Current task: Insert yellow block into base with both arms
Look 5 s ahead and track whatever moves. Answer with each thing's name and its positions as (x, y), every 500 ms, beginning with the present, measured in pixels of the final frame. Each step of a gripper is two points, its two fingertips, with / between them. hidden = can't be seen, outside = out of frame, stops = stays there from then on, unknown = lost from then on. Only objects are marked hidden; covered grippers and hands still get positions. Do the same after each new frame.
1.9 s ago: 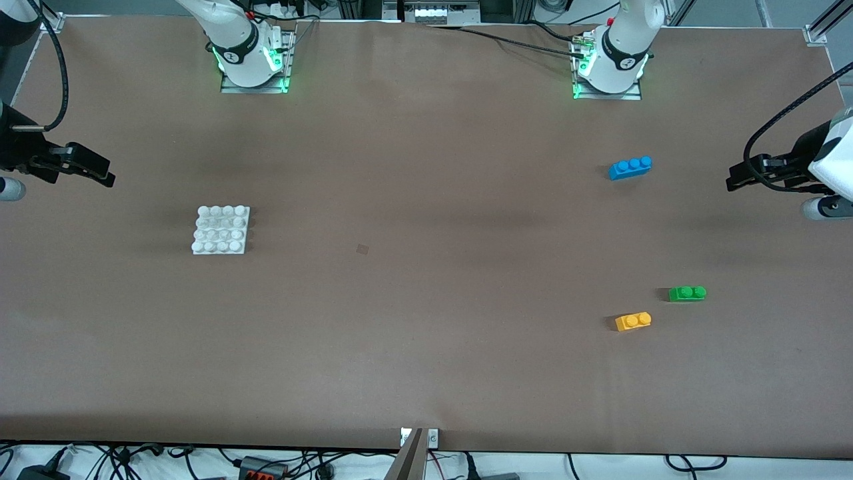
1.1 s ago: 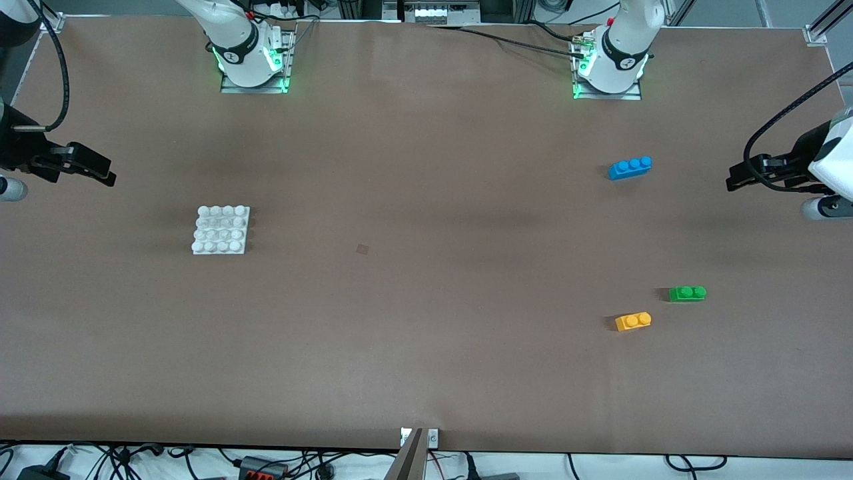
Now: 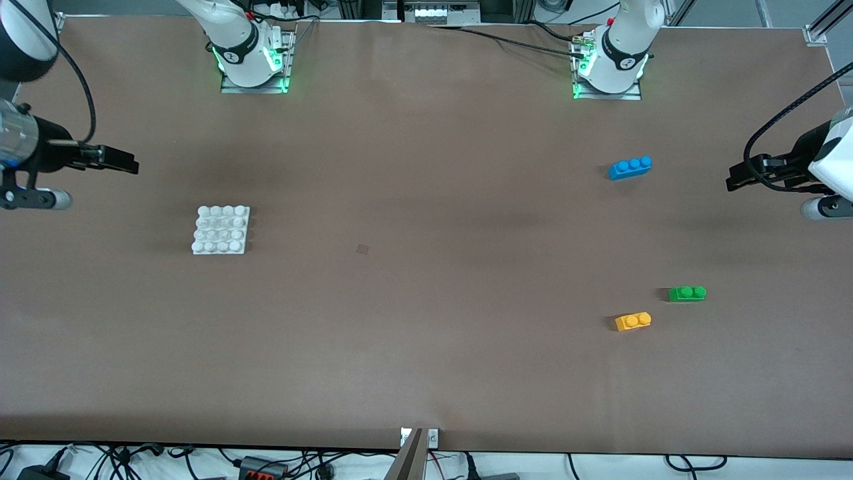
white studded base plate: (221, 231) (221, 231) (221, 231) (221, 231) (221, 231) (221, 231) (221, 231) (233, 230) (273, 227) (338, 225) (381, 233)
robot's left gripper: (727, 187)/(782, 184) (727, 187)/(782, 184) (727, 187)/(782, 184) (723, 190)/(777, 188) (688, 260)/(734, 260) (633, 298)/(672, 294) (629, 311)/(666, 306) (624, 316)/(660, 311) (619, 316)/(654, 310) (616, 315)/(649, 310) (624, 319)/(656, 316)
robot's right gripper: (87, 165)/(134, 168) (135, 203)/(176, 206) (172, 229)/(207, 229) (177, 226)/(207, 225) (184, 235)/(212, 235) (188, 237)/(215, 236) (192, 237)/(219, 236) (204, 239)/(225, 237) (243, 236)/(264, 235) (315, 230)/(335, 231) (356, 238)/(376, 240)

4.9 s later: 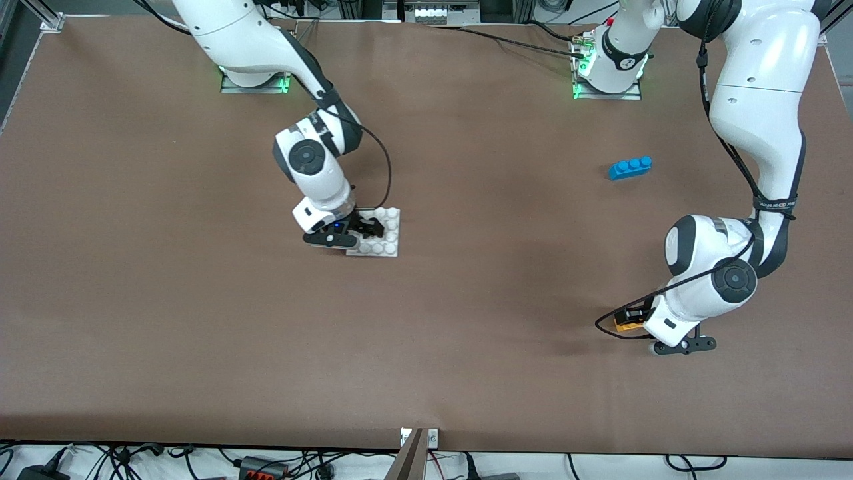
white studded base plate: (373, 232) (402, 234) (422, 233) (435, 234) stops
yellow block: (633, 321) (632, 322) (632, 323) (632, 322) (631, 320) (625, 318) (600, 306) hidden hidden hidden (446, 227)
robot's left gripper: (623, 318)/(654, 314) (625, 326)/(657, 323) (626, 327)/(657, 323) (624, 325)/(654, 321) (623, 322)/(650, 319) (622, 318)/(647, 314) (603, 310)/(629, 307) (515, 273)/(541, 272) (450, 234)/(475, 234) (434, 224)/(459, 226) (434, 221)/(458, 223)
robot's right gripper: (346, 238)/(367, 240) (378, 239)/(399, 242) (397, 238)/(418, 239) (410, 240)/(430, 241) (406, 234)/(433, 236) (325, 221)/(366, 227) (188, 177)/(236, 177) (96, 160)/(149, 166) (60, 157)/(113, 164) (35, 163)/(86, 165) (37, 153)/(88, 153)

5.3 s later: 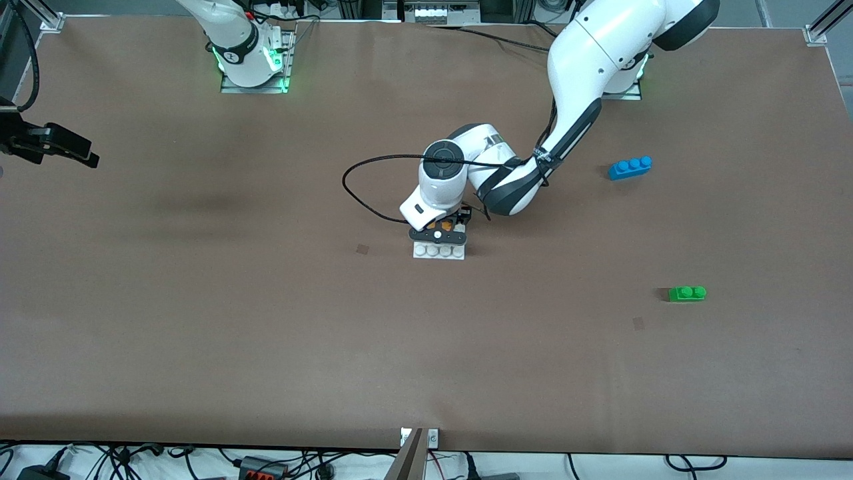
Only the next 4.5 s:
robot's left gripper: (430, 219)/(454, 221) (430, 220)/(455, 222) (431, 218)/(455, 220) (442, 229)/(478, 227) (531, 274)/(570, 265) (611, 282)/(653, 275) (627, 244)/(673, 232) (667, 229)/(714, 218) (694, 198)/(744, 190) (680, 189)/(729, 181)

